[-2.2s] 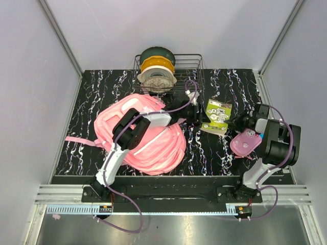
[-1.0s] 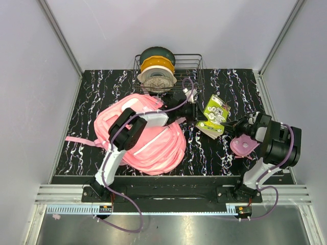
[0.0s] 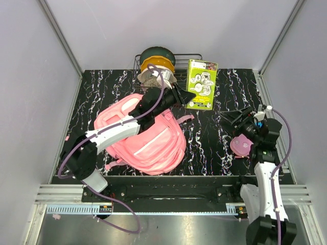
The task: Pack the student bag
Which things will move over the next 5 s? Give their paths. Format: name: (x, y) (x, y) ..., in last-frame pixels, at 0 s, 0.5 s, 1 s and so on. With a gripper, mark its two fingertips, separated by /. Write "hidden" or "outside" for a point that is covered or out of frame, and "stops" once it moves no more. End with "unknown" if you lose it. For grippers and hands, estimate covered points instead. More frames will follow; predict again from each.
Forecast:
green book: (201, 85) (203, 85) (203, 84) (203, 82) (203, 82) (202, 84) (202, 86) (208, 92) (217, 100) (218, 105) (217, 106)
robot's left gripper: (192, 94)/(195, 94) (196, 95)/(199, 94) (194, 96)/(197, 96) (194, 92)/(196, 92) (197, 93)/(200, 93) (193, 96)/(195, 96) (192, 95)/(195, 95) (174, 99)/(187, 100) (169, 137)/(182, 147) (160, 155)/(169, 166) (165, 163)/(166, 163)
robot's right gripper: (219, 113)/(219, 122) (204, 108)/(203, 118) (202, 101)/(200, 111) (202, 97)/(199, 106) (202, 96)/(197, 105) (202, 97)/(198, 105) (201, 99)/(201, 101) (206, 103)/(207, 105) (220, 111)/(222, 113) (218, 117)/(221, 119) (218, 117)/(221, 119)

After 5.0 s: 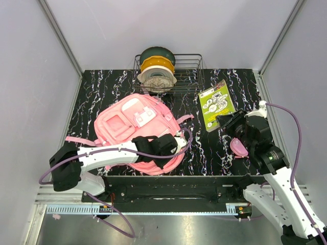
pink backpack: (142, 134) (141, 131) (141, 132) (141, 130) (142, 130) (143, 130) (144, 131) (145, 132) (147, 134) stops
green book: (217, 106) (215, 111) (208, 120) (184, 132) (173, 132) (158, 129) (142, 126) (142, 127) (142, 128) hidden hidden
robot's left gripper: (165, 163)/(166, 163) (161, 147)/(162, 147) (149, 131)/(149, 131) (138, 113)/(138, 113) (147, 116)/(147, 116) (149, 116)/(149, 116) (149, 117)/(149, 117) (148, 119)/(148, 119) (147, 120)/(147, 120) (145, 120)/(150, 122) (134, 127)/(151, 129)
robot's right gripper: (218, 117)/(221, 119) (217, 122)/(219, 124) (211, 129)/(213, 131) (194, 139)/(195, 142) (185, 138)/(186, 140) (165, 133)/(167, 136) (148, 129)/(150, 131) (146, 128)/(152, 134) (150, 128)/(159, 134) (173, 136)/(182, 141) (188, 144)/(200, 152)

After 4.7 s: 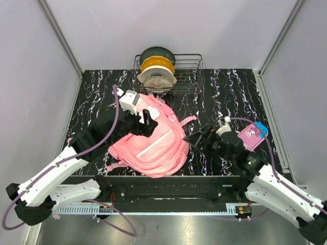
pink backpack: (148, 136) (145, 136) (145, 134) (146, 132) (151, 127) (152, 128) (152, 128) (154, 128) (155, 128) stops
robot's left gripper: (142, 118)/(157, 123) (132, 141)/(148, 141) (128, 157)/(143, 154) (124, 156)/(140, 153) (125, 152)/(141, 147) (126, 149)/(140, 143) (124, 145)/(134, 141) (132, 141)/(132, 141) (137, 138)/(137, 138) stops
robot's right gripper: (184, 138)/(194, 145) (186, 151)/(198, 159) (176, 155)/(188, 162) (186, 143)/(187, 144) (188, 130)/(197, 135) (192, 145)/(198, 147) (163, 164)/(169, 163) (149, 165)/(159, 163) (143, 160)/(154, 161) (138, 158)/(146, 160) (142, 156)/(148, 158)

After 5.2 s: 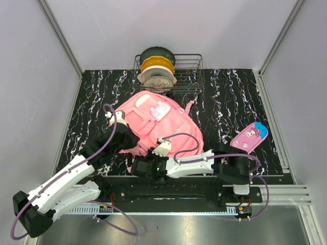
pink backpack: (157, 128) (158, 128) (158, 128) (158, 128) (159, 128) (160, 127) (164, 125) (168, 123) stops
robot's left gripper: (138, 138)/(138, 138) (139, 138)/(139, 138) (139, 137)/(139, 137) (139, 137)/(139, 137) (137, 136)/(138, 136) (132, 139)/(146, 137) (133, 143)/(149, 143) (148, 130)/(164, 140) (162, 133)/(168, 151) (168, 132)/(172, 143) (170, 136)/(170, 137)
robot's right gripper: (146, 157)/(148, 158) (147, 155)/(149, 156) (148, 155)/(148, 155) (157, 158)/(157, 158) (162, 168)/(166, 168) (168, 150)/(182, 156) (188, 135)/(201, 143) (185, 146)/(197, 152) (189, 150)/(200, 156) (182, 152)/(194, 158) (178, 149)/(189, 155)

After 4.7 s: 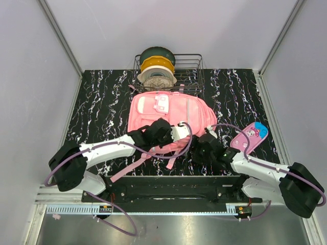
pink backpack: (170, 121) (169, 121) (169, 122) (168, 122) (166, 122) (166, 122) (164, 123) (163, 124) (163, 125) (159, 126) (155, 128)
robot's left gripper: (169, 136)/(170, 138) (170, 137)/(170, 137) (170, 136)/(170, 136) (169, 136)/(170, 137) (169, 136)/(169, 137) (168, 136)/(169, 137) (169, 135)/(170, 136) (169, 136)/(169, 137) (167, 137)/(168, 138) (159, 140)/(160, 141) (146, 136)/(156, 144)
robot's right gripper: (180, 153)/(192, 159) (176, 146)/(186, 151) (175, 148)/(182, 149) (178, 148)/(185, 148) (179, 148)/(182, 148) (178, 147)/(180, 147) (179, 145)/(181, 145) (181, 147)/(181, 147) (190, 146)/(190, 146) (194, 146)/(194, 146) (196, 150)/(196, 150)

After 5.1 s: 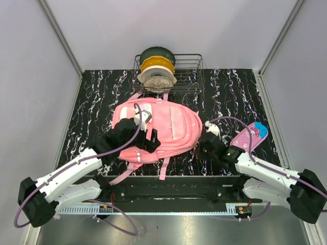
pink backpack: (155, 129) (155, 129) (155, 129) (153, 128) (145, 125) (144, 124) (143, 124) (143, 124) (146, 125) (148, 126) (155, 129)
robot's left gripper: (146, 135)/(160, 143) (145, 140)/(158, 136) (160, 159)/(171, 147) (160, 150)/(160, 149) (140, 142)/(141, 142) (139, 144)/(140, 144) (139, 144)/(140, 143) (140, 143)/(140, 143) (137, 141)/(138, 141) (141, 142)/(141, 142) (140, 139)/(141, 139)
robot's right gripper: (195, 152)/(195, 152) (194, 151)/(194, 151) (196, 151)/(196, 151) (196, 151)/(196, 151) (195, 152)/(195, 152) (177, 155)/(183, 155) (167, 155)/(173, 155) (170, 151)/(171, 151) (171, 154)/(171, 155) (172, 157)/(172, 158) (176, 151)/(176, 151)

